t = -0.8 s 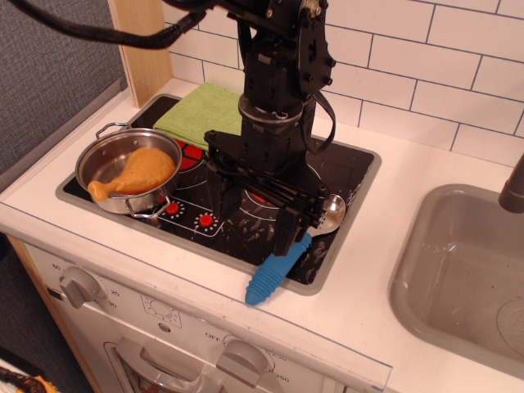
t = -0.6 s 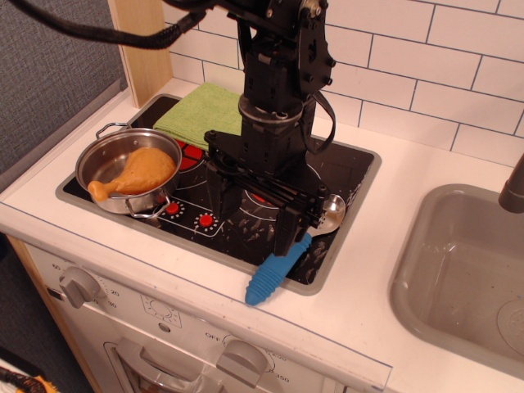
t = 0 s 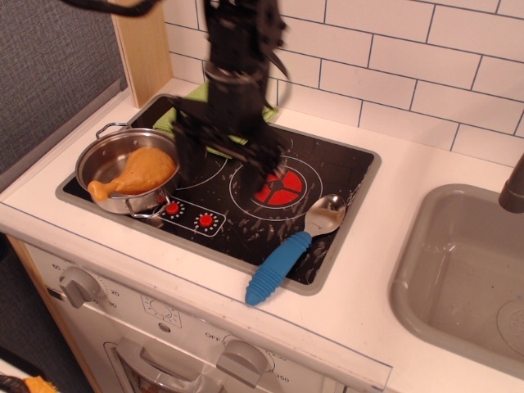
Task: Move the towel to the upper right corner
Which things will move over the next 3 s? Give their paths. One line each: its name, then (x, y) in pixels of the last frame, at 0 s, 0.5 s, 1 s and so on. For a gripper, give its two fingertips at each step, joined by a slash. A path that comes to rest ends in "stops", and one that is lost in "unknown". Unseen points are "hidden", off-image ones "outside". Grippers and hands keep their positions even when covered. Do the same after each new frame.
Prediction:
green folded towel: (216, 119) (216, 119) (216, 119) (239, 129) (277, 145) (318, 154) (359, 163)
black robot gripper: (186, 178)/(248, 196) (174, 126)/(222, 142) (185, 123)/(229, 137) (215, 128)/(259, 144) (256, 140)/(302, 160) (292, 127)/(345, 146) (329, 115)/(387, 132)

